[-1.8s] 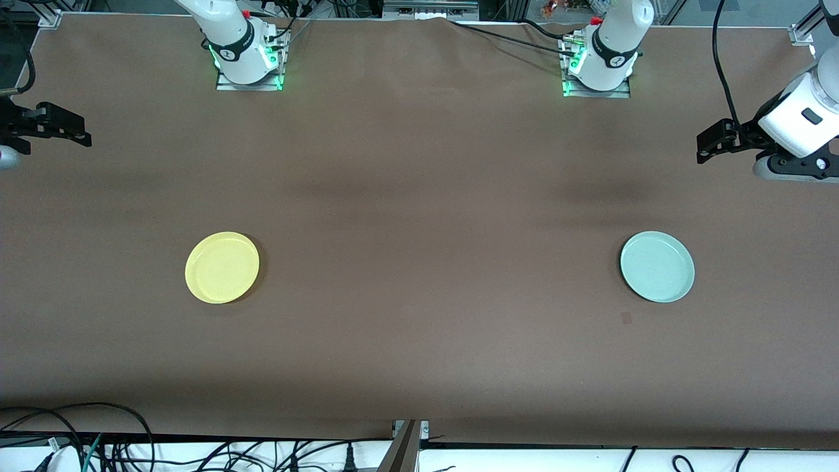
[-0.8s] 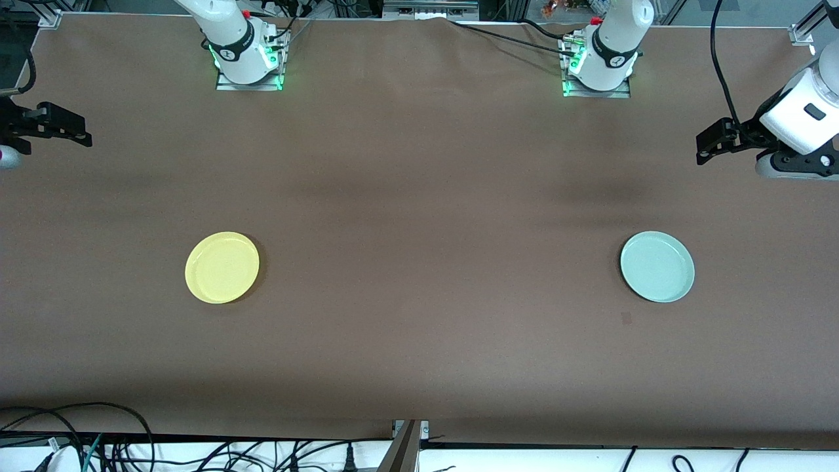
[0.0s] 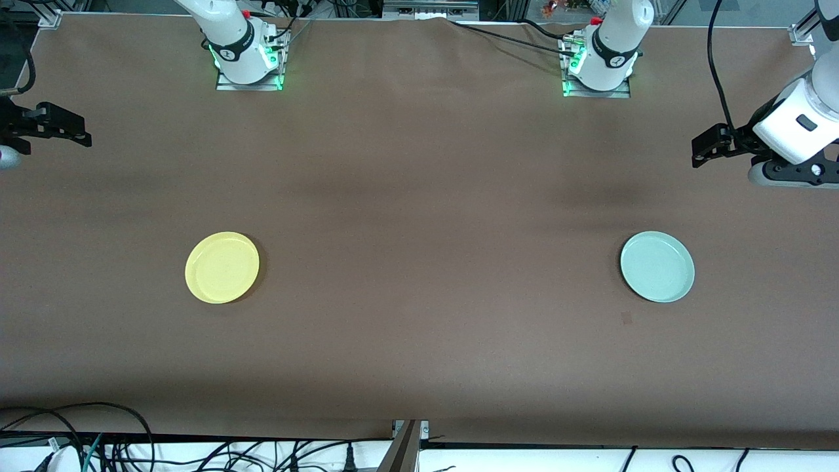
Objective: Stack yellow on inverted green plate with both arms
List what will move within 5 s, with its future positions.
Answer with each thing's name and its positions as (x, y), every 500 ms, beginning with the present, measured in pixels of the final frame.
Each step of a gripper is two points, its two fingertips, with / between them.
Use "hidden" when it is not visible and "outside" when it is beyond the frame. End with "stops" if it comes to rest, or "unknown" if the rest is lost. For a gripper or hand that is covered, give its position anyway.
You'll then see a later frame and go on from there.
robot's left gripper: (696, 162)/(751, 165) (705, 155)/(762, 157) (702, 146)/(757, 144) (702, 146)/(756, 143) (700, 150)/(751, 146) (699, 160)/(749, 156) (695, 165)/(745, 161) (682, 155)/(732, 152) (676, 165)/(724, 161) (675, 181)/(722, 178) (684, 188)/(731, 186)

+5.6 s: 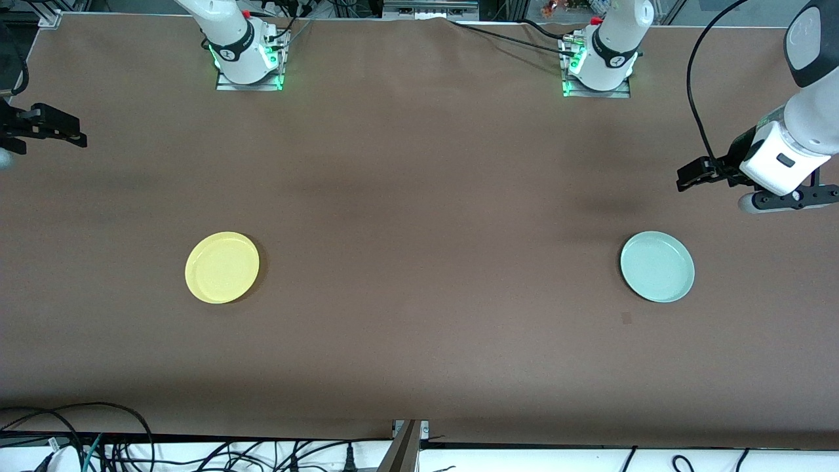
pale green plate: (657, 266) (657, 266) (657, 266) (657, 266) (656, 267) (645, 262) (585, 256) (505, 252) (449, 224) (422, 216) (428, 224)
robot's left gripper: (680, 186)/(726, 182) (688, 224)/(727, 216) (675, 253)/(707, 248) (676, 259)/(700, 258) (689, 266)/(691, 266) (702, 270)/(703, 270) (627, 270)/(628, 270) (530, 253)/(531, 253) (457, 205)/(458, 205) (434, 196)/(434, 196) (438, 206)/(438, 205)
robot's right gripper: (26, 148)/(82, 142) (25, 148)/(80, 142) (28, 146)/(83, 140) (29, 151)/(84, 144) (43, 166)/(96, 160) (73, 213)/(120, 208) (119, 243)/(157, 240) (149, 246)/(180, 247) (163, 255)/(193, 259) (173, 262)/(202, 264) (184, 265)/(200, 266)

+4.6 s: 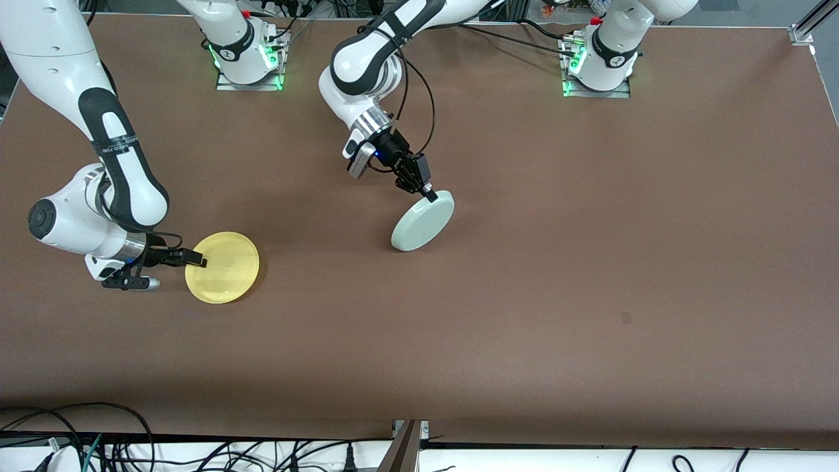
yellow plate: (222, 267) (223, 267) (227, 264) (225, 255) (224, 241) (246, 236) (305, 234) (368, 222) (403, 203) (413, 198) (413, 205)
pale green plate: (423, 220) (430, 225) (426, 219) (415, 212) stops
robot's left gripper: (436, 201)/(436, 201) (440, 207)/(440, 206) (434, 200)/(436, 197) (408, 177)/(421, 167) (355, 184)/(385, 181) (341, 194)/(377, 186) (370, 216)/(403, 195) (470, 209)/(504, 180) (586, 176)/(627, 155) (663, 159)/(715, 151) (684, 169)/(734, 168)
robot's right gripper: (176, 263)/(204, 264) (189, 266)/(198, 266) (196, 263)/(196, 263) (193, 258)/(194, 258) (184, 246)/(184, 245) (209, 241)/(210, 241) (263, 244)/(264, 244) (332, 224)/(333, 224) (371, 203)/(372, 203) (379, 200)/(379, 200) (380, 206)/(380, 206)

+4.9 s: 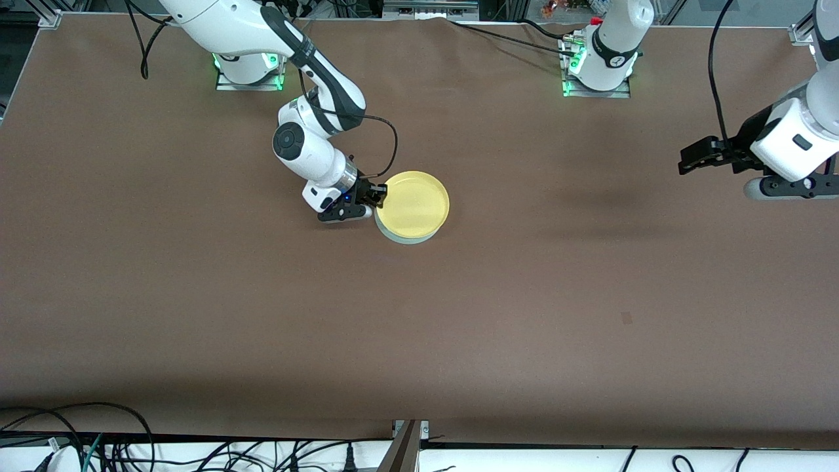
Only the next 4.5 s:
robot's left gripper: (681, 169)/(731, 168) (687, 169)/(738, 172) (686, 171)/(736, 174) (691, 177)/(742, 180) (690, 182)/(741, 185) (701, 185)/(752, 186) (708, 189)/(760, 189) stops
robot's right gripper: (380, 206)/(381, 206) (378, 208)/(379, 208) (375, 209)/(376, 209) (374, 207)/(375, 207) (367, 207)/(380, 206) (352, 214)/(383, 210) (296, 225)/(332, 222) (190, 225)/(233, 220) (112, 188)/(161, 185) (44, 159)/(100, 153)

